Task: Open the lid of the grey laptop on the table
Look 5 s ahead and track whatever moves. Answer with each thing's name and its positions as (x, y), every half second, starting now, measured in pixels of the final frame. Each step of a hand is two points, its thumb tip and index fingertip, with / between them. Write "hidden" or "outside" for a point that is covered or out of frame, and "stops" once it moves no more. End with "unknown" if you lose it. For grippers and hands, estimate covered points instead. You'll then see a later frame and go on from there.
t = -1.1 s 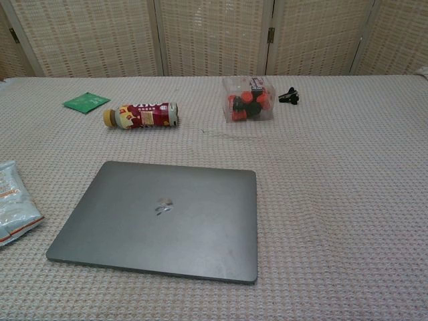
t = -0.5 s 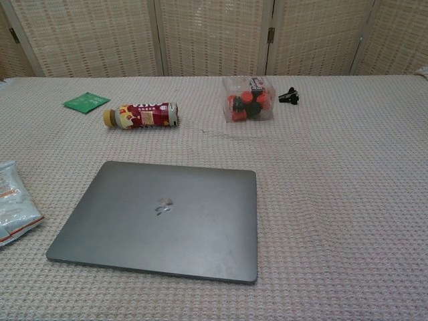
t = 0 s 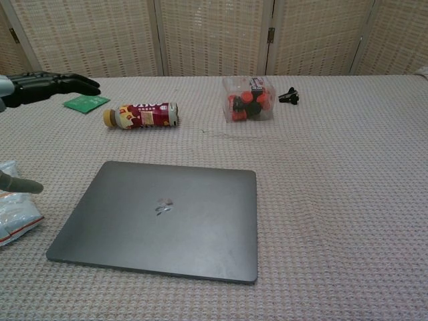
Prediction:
grey laptop: (160, 220) (160, 220) (160, 220) (160, 220) (160, 218) (164, 202) (167, 189) (172, 180) (180, 172) (179, 170) (177, 162)
left robot hand: (42, 189)/(100, 92) (125, 263)/(207, 171) (160, 284)/(232, 203) (155, 281)/(220, 205) (151, 276)/(211, 199) (158, 242)/(204, 193) (162, 199)/(197, 158) (171, 154)/(199, 108) (182, 136)/(208, 90) (180, 133)/(206, 87) (167, 121)/(188, 75)
right robot hand: outside outside outside outside outside outside outside (411, 203)/(362, 162) (327, 221)/(269, 196) (274, 215)/(226, 197) (260, 217)/(216, 202)

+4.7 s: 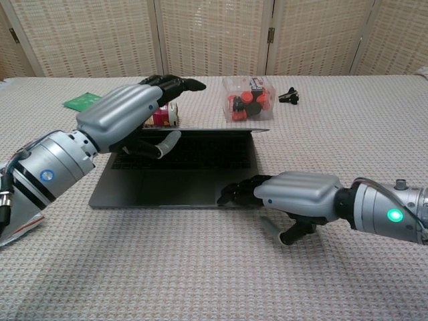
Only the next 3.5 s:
grey laptop: (179, 169) (176, 157) (176, 136) (174, 120) (173, 117) stops
left robot hand: (179, 132)/(205, 87) (158, 114)/(177, 67) (133, 88)/(135, 29) (123, 60)/(115, 7) (110, 57)/(101, 8) (95, 62)/(91, 14) (58, 85)/(64, 31) (17, 104)/(25, 47)
right robot hand: (262, 218)/(217, 203) (259, 217)/(215, 201) (256, 212)/(215, 199) (253, 209)/(213, 196) (252, 208)/(211, 195) (253, 203)/(212, 190) (306, 165)/(260, 145) (381, 117)/(328, 90)

